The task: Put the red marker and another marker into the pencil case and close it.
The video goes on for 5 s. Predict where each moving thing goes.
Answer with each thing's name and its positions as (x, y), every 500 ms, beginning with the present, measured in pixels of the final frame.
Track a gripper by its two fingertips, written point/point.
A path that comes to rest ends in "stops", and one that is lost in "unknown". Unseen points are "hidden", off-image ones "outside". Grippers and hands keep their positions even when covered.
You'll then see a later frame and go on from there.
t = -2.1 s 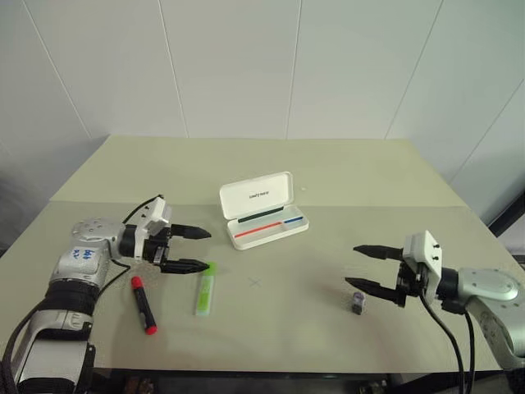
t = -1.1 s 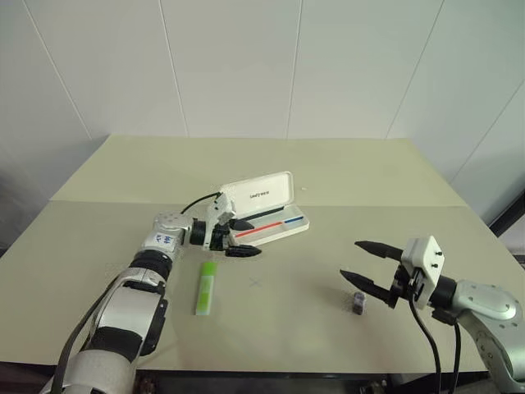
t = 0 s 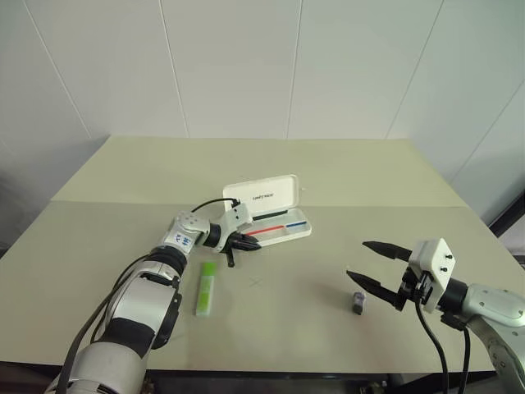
white pencil case: (267, 212) (269, 218) (283, 230) (286, 259) stops
left gripper: (258, 241)/(262, 247) (251, 247)/(253, 254) (258, 262)/(259, 269) (262, 291)/(262, 299) (270, 284)/(267, 316) (267, 283)/(263, 326) (235, 225)/(258, 252) (157, 250)/(199, 247) (124, 279)/(171, 268) (110, 290)/(156, 273) (116, 285)/(152, 272)
right gripper: (362, 243)/(346, 271) (376, 254)/(364, 286) (389, 254)/(381, 288) (389, 256)/(379, 288) (384, 255)/(375, 287) (377, 263)/(365, 294) (367, 272)/(360, 305) (366, 250)/(367, 283) (360, 248)/(361, 280) (356, 250)/(357, 281) (354, 249)/(354, 280)

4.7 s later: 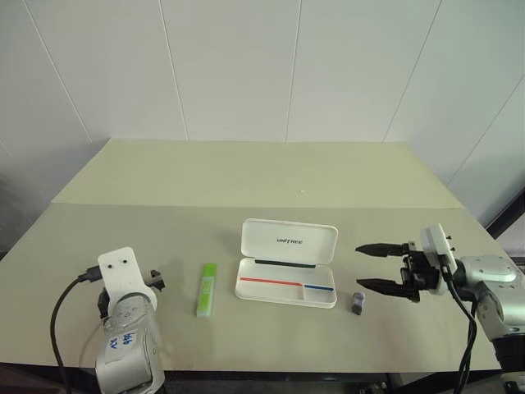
red-capped black marker: hidden hidden hidden (180, 227) (241, 250) (279, 259) (289, 265) stops
left gripper: (107, 289)/(153, 272) (122, 282)/(152, 272) (136, 274)/(150, 272) (190, 206)/(201, 213) (259, 242)/(263, 253) (301, 256)/(302, 268) (313, 259)/(314, 274) (295, 246)/(304, 266) (262, 222)/(284, 243) (214, 233)/(249, 238) (191, 260)/(228, 258)
right gripper: (355, 250)/(356, 281) (353, 248)/(353, 279) (350, 247)/(351, 278) (359, 250)/(360, 282) (375, 261)/(371, 294) (384, 267)/(376, 299) (387, 265)/(377, 297) (384, 260)/(375, 292) (378, 256)/(372, 287) (368, 249)/(364, 280) (365, 253)/(363, 284)

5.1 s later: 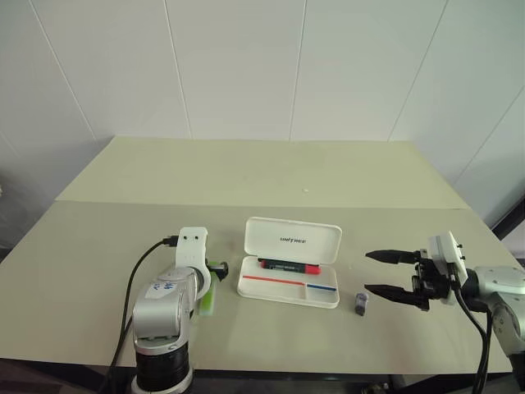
green highlighter: (206, 289) (206, 289) (207, 265) (209, 241) (236, 243) (262, 276) (271, 282) (272, 288) stops
left gripper: (188, 264)/(225, 263) (199, 269)/(226, 269) (206, 245)/(226, 249) (213, 221)/(227, 230) (250, 230)/(258, 242) (282, 268)/(284, 284) (293, 276)/(293, 292) (302, 270)/(296, 303) (303, 268)/(299, 306) (283, 255)/(282, 297) (251, 251)/(247, 294)
right gripper: (365, 254)/(363, 286) (371, 256)/(371, 287) (371, 255)/(370, 286) (372, 254)/(369, 284) (375, 256)/(372, 287) (381, 262)/(376, 292) (383, 265)/(377, 296) (386, 265)/(379, 296) (380, 269)/(369, 297) (367, 283)/(345, 302) (368, 296)/(343, 307)

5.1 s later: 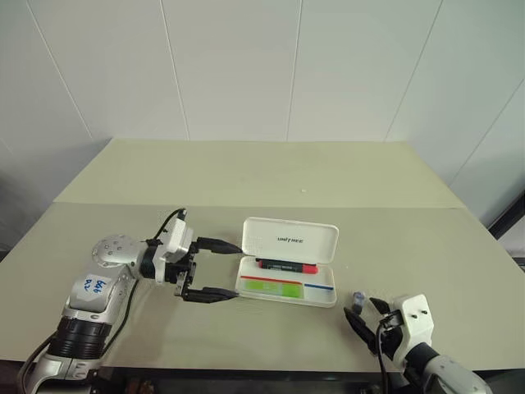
white pencil case: (288, 263) (288, 263) (288, 263) (288, 263) (288, 263) (288, 263) (288, 263) (288, 263) (288, 263) (289, 269) (289, 277)
small purple and black eraser: (358, 303) (358, 303) (358, 292) (335, 275) (321, 289) (318, 292) (319, 295) stops
left gripper: (244, 251)/(240, 294) (221, 254)/(215, 298) (215, 249)/(210, 292) (214, 248)/(208, 291) (213, 251)/(208, 296) (214, 243)/(211, 283) (217, 227)/(216, 260) (221, 214)/(222, 234) (234, 223)/(234, 226) (257, 227)/(257, 231) (258, 240)/(258, 243)
right gripper: (369, 298)/(344, 308) (367, 296)/(342, 303) (362, 292)/(354, 295) (339, 272)/(332, 279) (324, 284)/(320, 294) (327, 275)/(322, 292) (337, 258)/(332, 284) (346, 245)/(342, 278) (357, 246)/(352, 279) (369, 250)/(363, 284) (373, 249)/(369, 282)

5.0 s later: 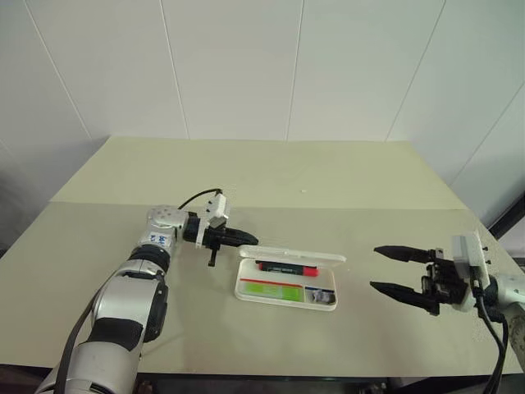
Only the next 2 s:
left gripper: (258, 240)/(258, 243) (262, 258)/(261, 261) (265, 271)/(264, 274) (268, 276)/(267, 278) (257, 241)/(257, 243)
right gripper: (373, 249)/(369, 282) (394, 236)/(391, 270) (407, 229)/(408, 263) (409, 227)/(410, 262) (405, 225)/(405, 258)

